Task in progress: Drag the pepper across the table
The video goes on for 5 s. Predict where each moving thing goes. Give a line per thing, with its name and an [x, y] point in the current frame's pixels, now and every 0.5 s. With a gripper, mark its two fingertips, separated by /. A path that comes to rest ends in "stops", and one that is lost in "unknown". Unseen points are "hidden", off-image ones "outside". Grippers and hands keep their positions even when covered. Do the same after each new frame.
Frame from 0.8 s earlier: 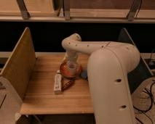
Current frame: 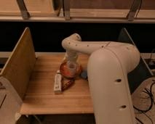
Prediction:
robot's right gripper: [64, 64]/[79, 66] [64, 64]/[79, 66] [64, 64]/[79, 66] [64, 62]/[79, 64] [66, 65]/[81, 67] [63, 74]/[79, 76] [63, 74]/[79, 76] [65, 78]/[79, 83] [66, 82]/[80, 87] [65, 83]/[80, 87] [65, 84]/[79, 88]

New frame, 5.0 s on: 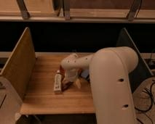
red chili pepper: [68, 85] [68, 85] [70, 87] [73, 87] [77, 88] [77, 88] [77, 88] [78, 87] [81, 85] [85, 87] [86, 87]
robot's right gripper: [65, 84]/[79, 88] [66, 85]/[76, 88] [70, 87]/[72, 88] [75, 88]/[76, 88] [79, 90]/[80, 90] [80, 90]/[80, 91] [80, 90]/[81, 91] [79, 89]/[80, 89] [82, 84]/[83, 84] [87, 88]/[88, 88] [87, 88]/[88, 88]

